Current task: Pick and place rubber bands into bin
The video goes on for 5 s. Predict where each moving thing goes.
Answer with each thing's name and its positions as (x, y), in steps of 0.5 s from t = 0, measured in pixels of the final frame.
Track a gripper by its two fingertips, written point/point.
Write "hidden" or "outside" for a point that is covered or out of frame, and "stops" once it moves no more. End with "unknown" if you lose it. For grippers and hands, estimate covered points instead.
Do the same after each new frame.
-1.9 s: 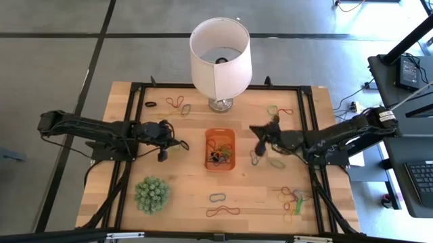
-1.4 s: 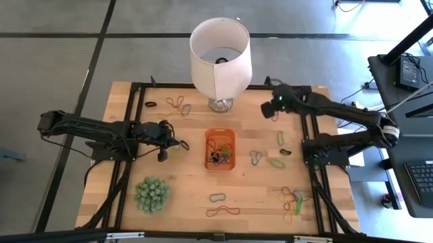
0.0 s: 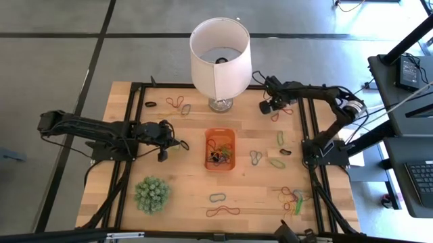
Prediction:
robot's left gripper: (180, 144)/(180, 144) (180, 144)/(180, 144) (180, 142)/(180, 142) (181, 142)/(181, 142) (180, 142)/(180, 142) (180, 142)/(180, 142) (180, 142)/(180, 142) (181, 141)/(181, 142) (176, 125)/(177, 130) (159, 105)/(166, 112) (159, 111)/(165, 116)
robot's right gripper: (274, 108)/(274, 108) (268, 111)/(268, 111) (251, 124)/(251, 124) (222, 141)/(222, 141) (218, 151)/(218, 151) (217, 154)/(217, 152) (217, 152)/(219, 145) (236, 142)/(238, 135) (250, 150)/(252, 145) stops

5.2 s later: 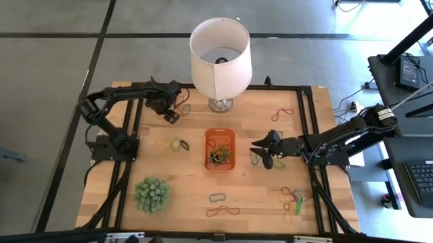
robot's left gripper: (163, 114)/(169, 119) (165, 116)/(168, 119) (165, 121)/(165, 121) (160, 125)/(160, 125) (173, 127)/(173, 127) (201, 134)/(201, 134) (214, 145)/(214, 145) (221, 147)/(221, 147) (221, 149)/(221, 149) (221, 149)/(221, 150) (221, 144)/(221, 150)

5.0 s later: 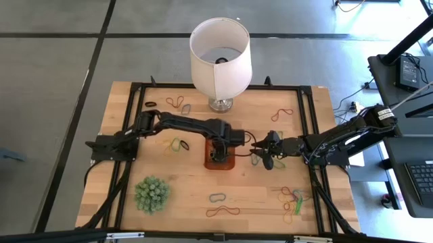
robot's left gripper: (221, 144)/(221, 150) (213, 138)/(213, 141) (203, 136)/(203, 136) (180, 137)/(180, 137) (177, 139)/(177, 139) (179, 139)/(179, 139) (181, 139)/(181, 139) stops
robot's right gripper: (250, 151)/(251, 146) (250, 151)/(252, 146) (250, 151)/(252, 146) (251, 151)/(252, 146) (248, 152)/(249, 147) (271, 168)/(272, 167) (287, 189)/(288, 188) (287, 201)/(290, 199) (288, 200)/(289, 199) (287, 199)/(288, 198) (288, 195)/(290, 193)

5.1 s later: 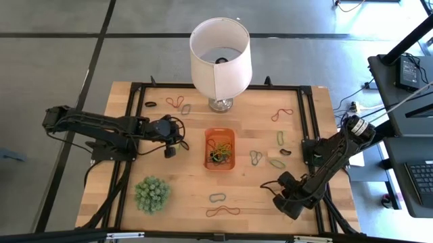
robot's right gripper: (287, 194)/(290, 192) (288, 190)/(291, 187) (292, 190)/(293, 190) (294, 175)/(294, 175) (271, 151)/(271, 151) (235, 129)/(235, 129) (219, 138)/(219, 138) (220, 152)/(220, 152) (220, 153)/(221, 151) (219, 150)/(221, 144) (230, 151)/(232, 145)

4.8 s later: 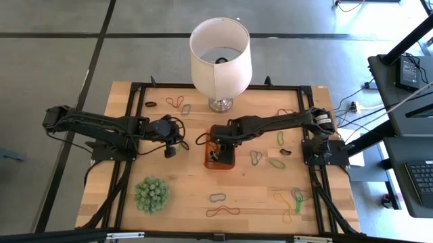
robot's left gripper: (184, 138)/(184, 138) (184, 138)/(184, 138) (183, 139)/(183, 139) (176, 131)/(176, 135) (175, 131)/(176, 139) (178, 138)/(178, 143) (175, 140)/(175, 140) (198, 126)/(198, 126) (219, 131)/(219, 131) (219, 143)/(219, 144) (221, 138)/(220, 144)
robot's right gripper: (223, 149)/(225, 143) (243, 148)/(245, 142) (255, 150)/(256, 144) stops

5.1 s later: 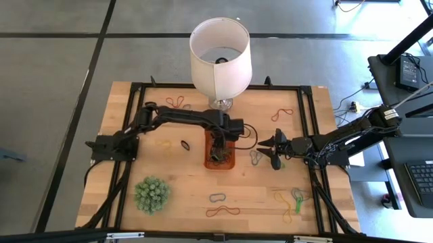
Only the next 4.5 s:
robot's left gripper: (221, 137)/(221, 143) (214, 132)/(214, 136) (184, 139)/(184, 139) (178, 143)/(178, 143) (179, 140)/(179, 140) stops
robot's right gripper: (257, 150)/(258, 144) (257, 150)/(258, 145) (257, 150)/(258, 145) (253, 148)/(254, 142) (256, 147)/(260, 143) (256, 154)/(259, 149) (256, 153)/(257, 152) (260, 147)/(261, 147) (259, 126)/(259, 126) (232, 126)/(232, 126)

